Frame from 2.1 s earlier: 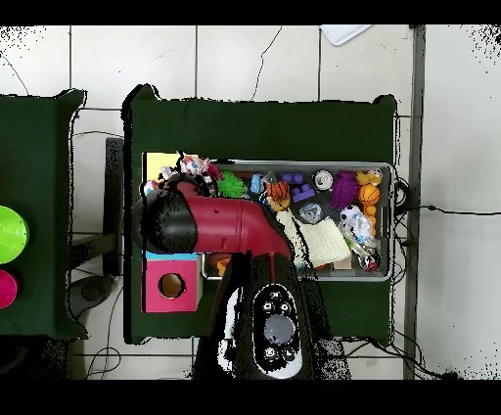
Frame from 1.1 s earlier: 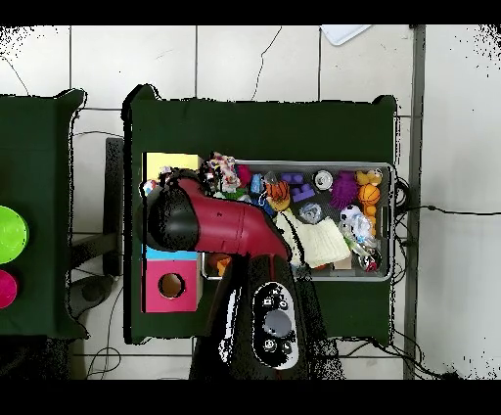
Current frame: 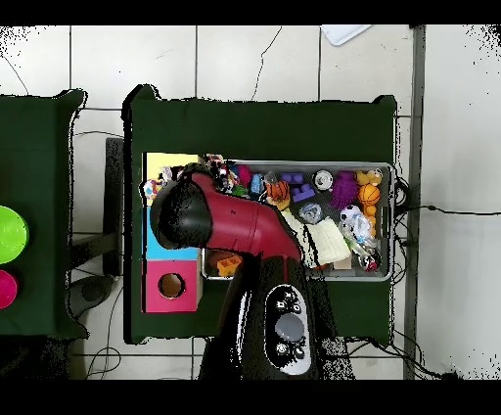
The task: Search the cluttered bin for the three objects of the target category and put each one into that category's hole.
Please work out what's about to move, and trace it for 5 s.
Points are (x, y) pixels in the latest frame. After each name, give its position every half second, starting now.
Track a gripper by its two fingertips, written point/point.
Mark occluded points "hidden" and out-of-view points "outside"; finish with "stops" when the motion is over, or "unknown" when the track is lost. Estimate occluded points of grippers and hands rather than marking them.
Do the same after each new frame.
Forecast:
green plastic bowl: (2, 234) (2, 234) (2, 234) (2, 234) (2, 234) (2, 234) (2, 234) (3, 234) (4, 235) (8, 237) (11, 239)
gripper: (200, 162)/(218, 160) (216, 150)/(234, 149) (228, 153)/(245, 151) (229, 163)/(245, 161) (224, 163)/(240, 160) (220, 161)/(237, 158) (225, 166)/(240, 163) (228, 169)/(244, 167) (223, 166)/(239, 164) (212, 166)/(227, 164) (208, 173)/(224, 172)

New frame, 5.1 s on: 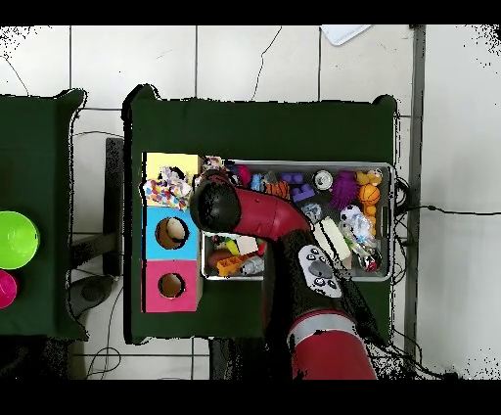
multicolored polka-dot cloth: (220, 175) (219, 175) (216, 176) (212, 175) (207, 168) (208, 144) (203, 127) (184, 133) (180, 154) (188, 161) (192, 163)
gripper: (208, 174)/(223, 172) (208, 177)/(223, 175) (208, 177)/(208, 177) (209, 178)/(209, 178) (208, 175)/(208, 175) (209, 149)/(209, 149) (203, 135)/(203, 135) (179, 137)/(179, 137) (173, 163)/(173, 163) (181, 168)/(181, 168) (189, 167)/(189, 167)

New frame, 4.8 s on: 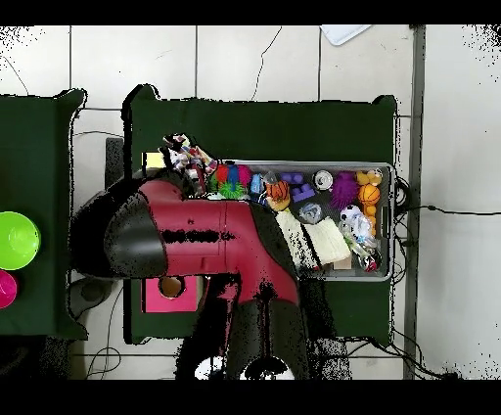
multicolored polka-dot cloth: (190, 161) (194, 165) (195, 168) (191, 172) (189, 175) (187, 176) (180, 184) (174, 190) stops
gripper: (184, 166)/(184, 166) (191, 172)/(191, 172) (189, 173)/(189, 173) (185, 177)/(185, 177) (183, 181)/(183, 181) (182, 181)/(182, 181) (174, 188)/(174, 188) (166, 197)/(166, 197) (170, 199)/(170, 199) stops

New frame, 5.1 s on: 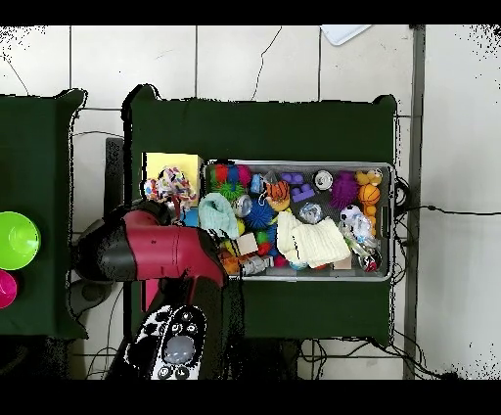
multicolored polka-dot cloth: (175, 189) (171, 186) (167, 182) (169, 180) (180, 176) (184, 174) (185, 174) (185, 174) (184, 175) (179, 177) (179, 177)
gripper: (169, 195)/(169, 195) (164, 191)/(164, 191) (157, 181)/(157, 181) (159, 178)/(159, 178) (178, 170)/(178, 170) (182, 168)/(182, 168) (182, 168)/(182, 168) (182, 169)/(182, 169) (181, 172)/(181, 172) (174, 179)/(174, 179) (173, 179)/(173, 179)

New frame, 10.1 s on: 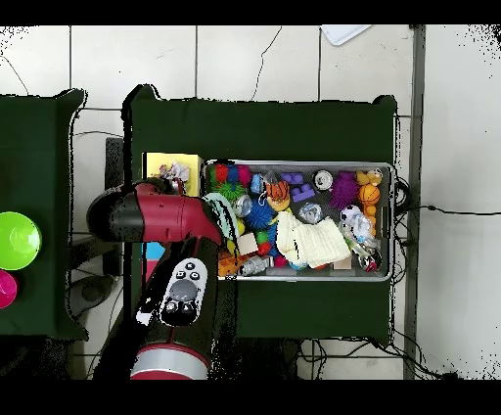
multicolored polka-dot cloth: (174, 176) (174, 176) (176, 177) (176, 177) (176, 177) (178, 176) (182, 173) (187, 170) (188, 170) (188, 170) hidden
gripper: (172, 180)/(172, 180) (173, 179)/(173, 179) (177, 178)/(177, 178) (179, 174)/(179, 174) (176, 175)/(181, 174) (174, 176)/(184, 174) (170, 181)/(180, 178) (160, 189)/(176, 186) (174, 179)/(174, 179) (187, 174)/(187, 174) (204, 166)/(204, 166)

